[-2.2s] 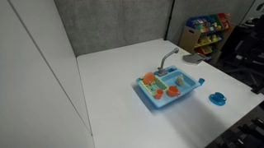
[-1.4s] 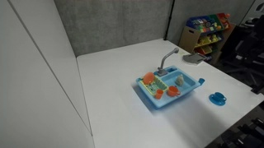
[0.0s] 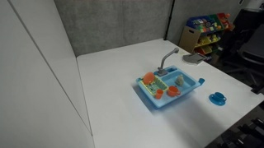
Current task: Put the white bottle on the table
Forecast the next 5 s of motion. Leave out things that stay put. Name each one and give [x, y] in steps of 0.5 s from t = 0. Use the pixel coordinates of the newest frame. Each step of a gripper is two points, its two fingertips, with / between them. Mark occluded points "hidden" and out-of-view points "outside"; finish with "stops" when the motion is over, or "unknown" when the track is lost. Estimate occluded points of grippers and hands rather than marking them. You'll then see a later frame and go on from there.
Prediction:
gripper: [233, 53]/[219, 56] [222, 54]/[209, 57] [213, 59]/[200, 62] [205, 64]/[192, 66] [204, 64]/[191, 66] [204, 65]/[191, 67] [200, 67]/[189, 70] [194, 68]/[184, 72] [190, 71]/[180, 75] [187, 74]/[177, 77] [184, 77]/[177, 80]

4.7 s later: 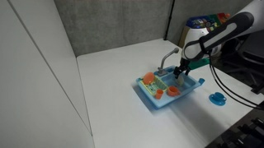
white bottle: [179, 80] [180, 78] [181, 75] [188, 72] [198, 69] [205, 68] [208, 67] [207, 67] [204, 68] stops
gripper: [186, 75]/[177, 78] [183, 77]/[178, 79] [183, 74]/[180, 75] [190, 69]/[186, 70] [202, 66]/[197, 66] [211, 65]/[206, 65] [212, 65]/[207, 64] [211, 65]/[207, 65] [207, 66]/[203, 65] stops

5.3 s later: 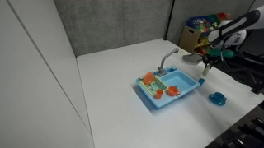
white bottle: [206, 70] [211, 74] [214, 79] stops
gripper: [210, 69]/[206, 68] [215, 73]/[211, 72] [218, 78]/[213, 77] [221, 77]/[213, 75] [228, 70]/[215, 68] [227, 65]/[213, 64] [224, 62]/[211, 63] [227, 60]/[214, 61] [232, 56]/[218, 58] [234, 58]/[219, 61] [234, 58]/[219, 61]

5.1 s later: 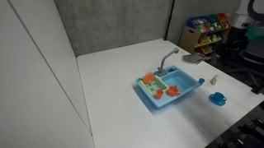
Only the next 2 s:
gripper: [233, 59]/[219, 61] [232, 57]/[218, 61] [243, 53]/[229, 57] [261, 48]/[247, 53] outside

